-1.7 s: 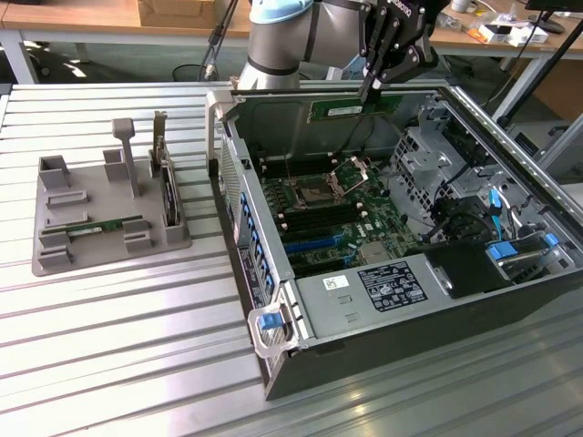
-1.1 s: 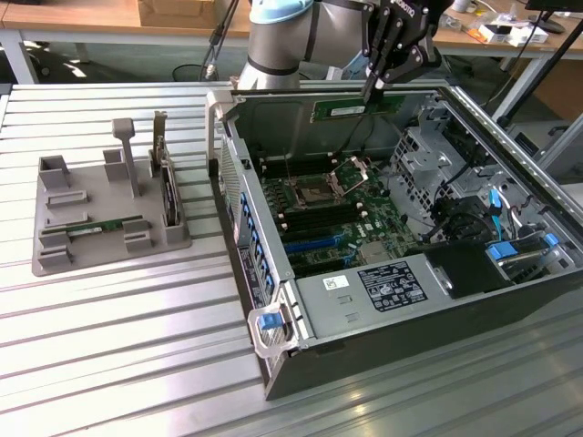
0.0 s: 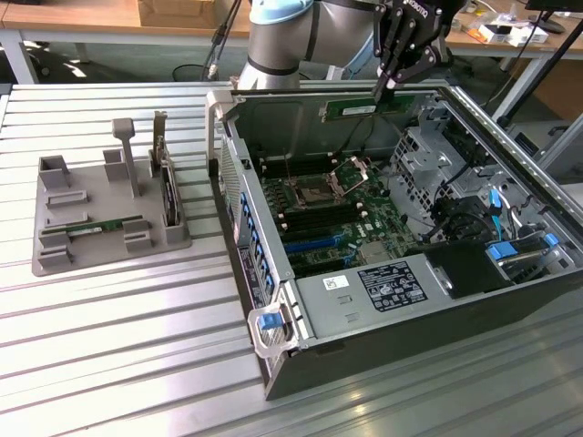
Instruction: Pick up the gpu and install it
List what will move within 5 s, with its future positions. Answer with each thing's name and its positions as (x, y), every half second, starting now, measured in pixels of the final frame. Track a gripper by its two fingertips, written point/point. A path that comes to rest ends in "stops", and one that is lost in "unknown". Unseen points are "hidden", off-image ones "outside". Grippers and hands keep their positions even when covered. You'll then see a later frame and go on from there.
green RAM stick: (369, 107) (372, 107) (376, 106) (380, 106) (387, 106) (393, 106) (397, 106) (402, 106) (409, 106) (415, 106) (419, 106)
gripper: (380, 98)/(380, 99) (383, 98)/(384, 99) (386, 98)/(387, 99) (390, 98)/(391, 99) (394, 98)/(395, 99) (404, 97)/(405, 98) (408, 97)/(409, 98) (413, 97)/(414, 98) (416, 97)/(417, 98) (425, 97)/(426, 98) (430, 96)/(431, 97)

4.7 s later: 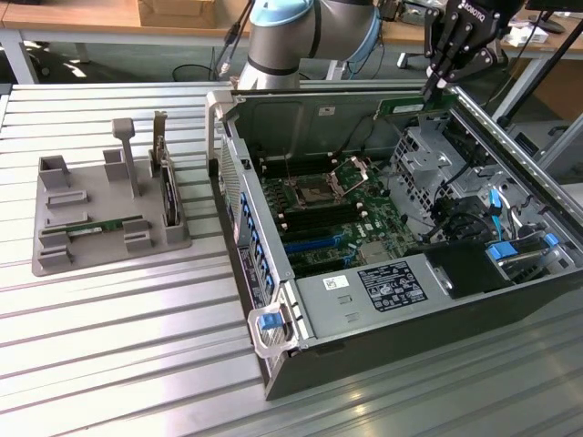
green RAM stick: (417, 106) (421, 106) (424, 106) (428, 106) (432, 105) (436, 105) (440, 105) (444, 104) (449, 104) (453, 104) (456, 104)
gripper: (427, 96)/(428, 97) (431, 96)/(432, 97) (435, 96)/(436, 97) (438, 96)/(439, 97) (443, 96)/(444, 97) (446, 96)/(447, 97) (450, 96)/(451, 97) (455, 95)/(456, 96) (459, 95)/(460, 96) (464, 95)/(465, 96) (468, 95)/(469, 96)

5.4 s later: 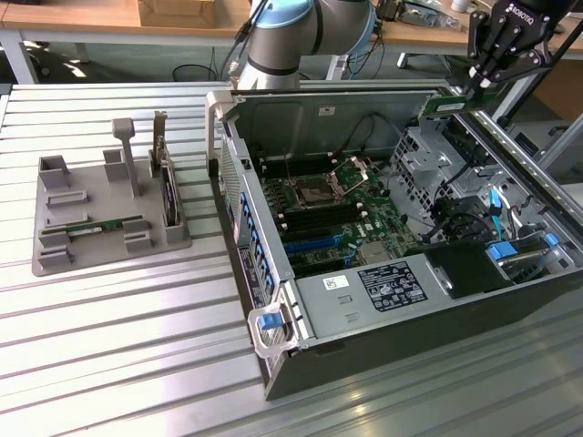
green RAM stick: (460, 104) (463, 104) (468, 104) (473, 104) (476, 104) (474, 104) (466, 104) (447, 105) (424, 106) (406, 107) (406, 107)
gripper: (471, 95)/(472, 96) (473, 95)/(474, 96) (479, 95)/(480, 96) (486, 95)/(487, 95) (488, 94)/(489, 95) (491, 94)/(492, 95) (484, 95)/(485, 96) (459, 96)/(460, 97) (430, 98)/(431, 99) (417, 98)/(418, 99) (417, 98)/(418, 99)

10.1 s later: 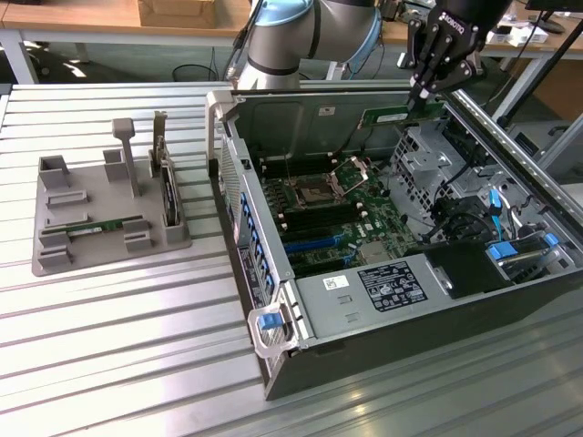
gripper: (412, 106)/(413, 107) (411, 107)/(412, 108) (411, 107)/(412, 108) (410, 109)/(411, 110) (410, 110)/(411, 111) (409, 111)/(410, 112) (408, 114)/(409, 115) (407, 116)/(408, 117) stops

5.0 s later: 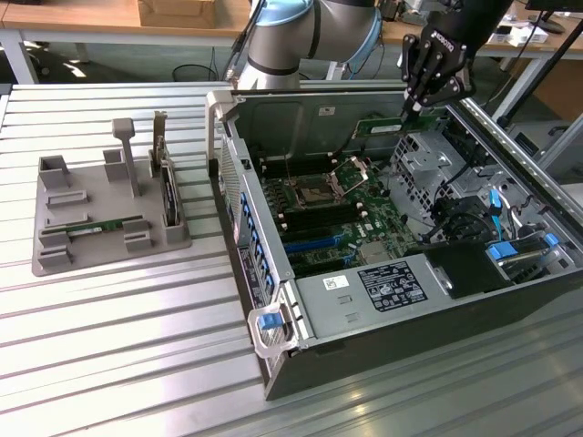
green RAM stick: (396, 125) (395, 126) (394, 128) (394, 129) (393, 131) (392, 132) (392, 132) stops
gripper: (406, 118)/(406, 119) (405, 119)/(406, 120) (404, 121)/(405, 122) (404, 122)/(404, 123) (403, 123)/(404, 124) (403, 124)/(403, 125) (402, 125)/(403, 126) stops

